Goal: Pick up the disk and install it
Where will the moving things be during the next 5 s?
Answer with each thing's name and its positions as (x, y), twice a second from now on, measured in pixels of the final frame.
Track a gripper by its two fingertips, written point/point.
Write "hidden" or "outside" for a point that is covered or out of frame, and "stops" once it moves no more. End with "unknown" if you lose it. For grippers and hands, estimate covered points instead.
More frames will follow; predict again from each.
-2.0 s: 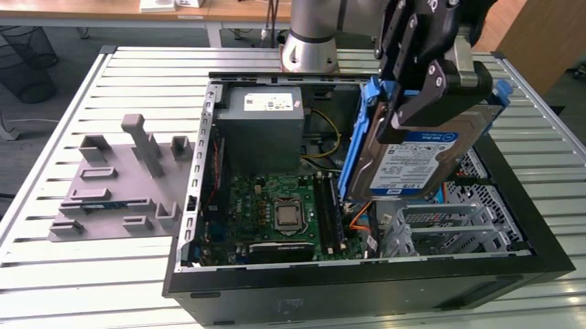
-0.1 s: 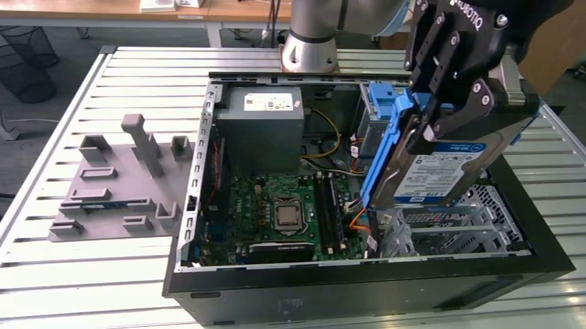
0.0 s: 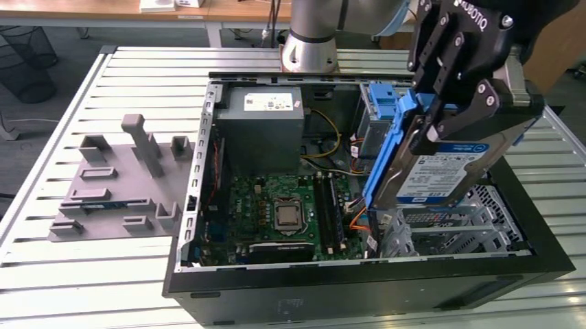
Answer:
hard drive in blue caddy: (448, 153) (457, 153) (460, 154) (463, 156) (469, 157) (476, 159) (478, 161) (480, 164) (482, 166) stops
black robot gripper: (423, 152)/(420, 133) (432, 153)/(429, 135) (435, 154)/(432, 136) (438, 156)/(435, 138) (446, 158)/(442, 140) (454, 160)/(450, 142) (458, 162)/(454, 144) (463, 164)/(458, 146) (467, 166)/(462, 149) (472, 168)/(466, 151) (471, 171)/(465, 153)

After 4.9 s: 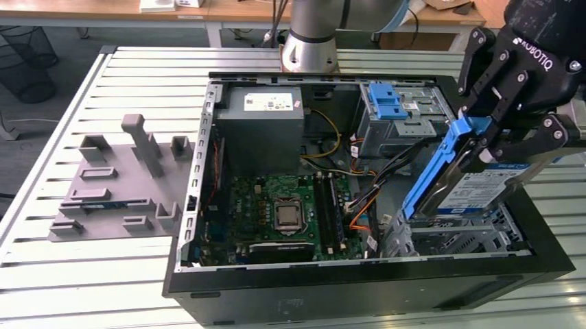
hard drive in blue caddy: (483, 170) (481, 173) (479, 175) (477, 176) (473, 179) (470, 182) (460, 196) (451, 209) (441, 223) (438, 228) (438, 228)
black robot gripper: (471, 170)/(465, 153) (471, 173)/(465, 156) (470, 175)/(465, 159) (470, 177)/(464, 161) (469, 180)/(463, 164) (468, 182)/(462, 166) (464, 184)/(458, 167) (461, 186)/(453, 168) (457, 188)/(449, 170) (454, 189)/(446, 172) (451, 190)/(444, 176)

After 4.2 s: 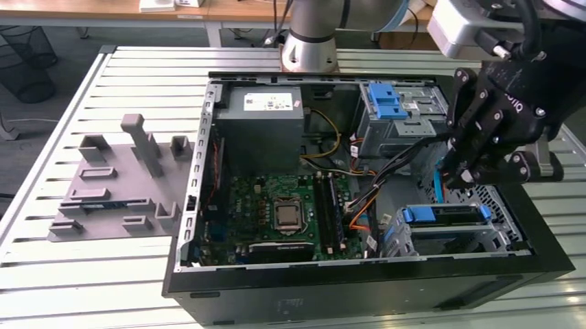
black robot gripper: (456, 188)/(447, 170) (453, 190)/(445, 174) (450, 191)/(444, 178) (446, 192)/(442, 182) (443, 194)/(440, 186) (442, 195)/(439, 187) (441, 197)/(438, 189) (440, 198)/(438, 191) (439, 199)/(437, 193) (443, 199)/(441, 193) (448, 199)/(446, 192)

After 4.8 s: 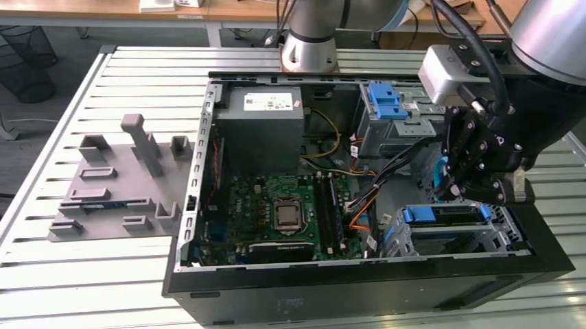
black robot gripper: (445, 199)/(443, 193) (452, 199)/(450, 192) (458, 198)/(456, 191) (465, 197)/(463, 190) (472, 197)/(469, 190) (473, 194)/(470, 187) (471, 190)/(468, 183) (469, 186)/(466, 178) stops

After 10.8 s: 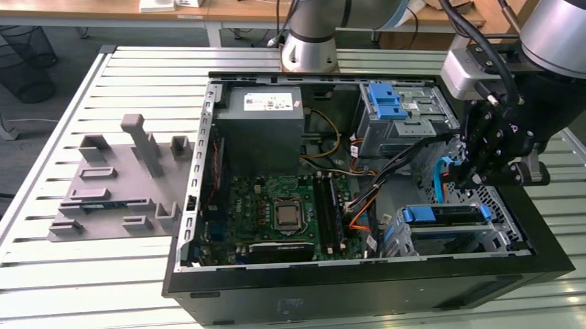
black robot gripper: (464, 188)/(461, 181) (464, 188)/(461, 181) (464, 189)/(461, 181) (466, 190)/(463, 183) (467, 192)/(464, 184) (468, 195)/(465, 187) (467, 197)/(465, 190) (467, 199)/(464, 191) (466, 200)/(463, 193) stops

